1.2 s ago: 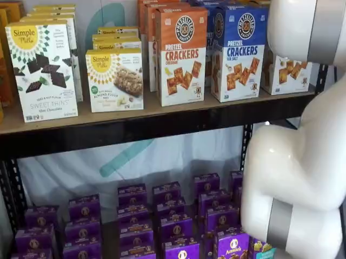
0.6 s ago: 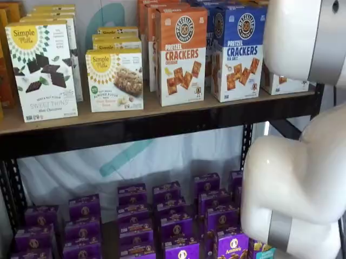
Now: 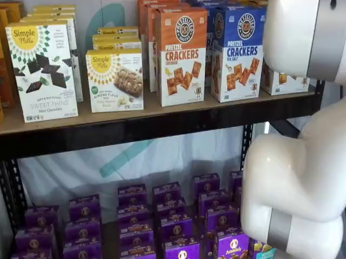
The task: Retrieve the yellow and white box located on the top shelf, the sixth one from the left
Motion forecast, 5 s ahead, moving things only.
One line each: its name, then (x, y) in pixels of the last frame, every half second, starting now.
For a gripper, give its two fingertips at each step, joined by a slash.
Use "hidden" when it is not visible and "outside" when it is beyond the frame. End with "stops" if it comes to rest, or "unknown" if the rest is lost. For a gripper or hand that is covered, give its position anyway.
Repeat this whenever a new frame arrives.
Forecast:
robot gripper: (277, 53)/(331, 51) (277, 42)/(327, 40) (277, 36)/(325, 34) (276, 34)/(324, 32) (276, 32)/(323, 30) (275, 30)/(322, 28) (275, 29)/(322, 27) (275, 29)/(321, 26) (277, 29)/(317, 26) stops

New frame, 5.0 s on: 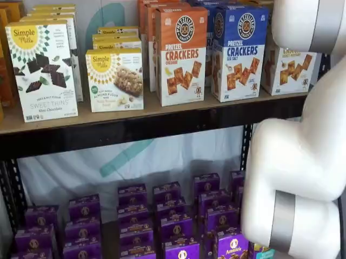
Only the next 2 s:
yellow and white pretzel crackers box: (291, 50) (292, 51) (294, 51) (300, 60) (308, 74)
robot gripper: (277, 29)/(317, 26) (278, 29)/(318, 27) (279, 29)/(320, 27) (285, 37)/(327, 35) (292, 50)/(337, 48)

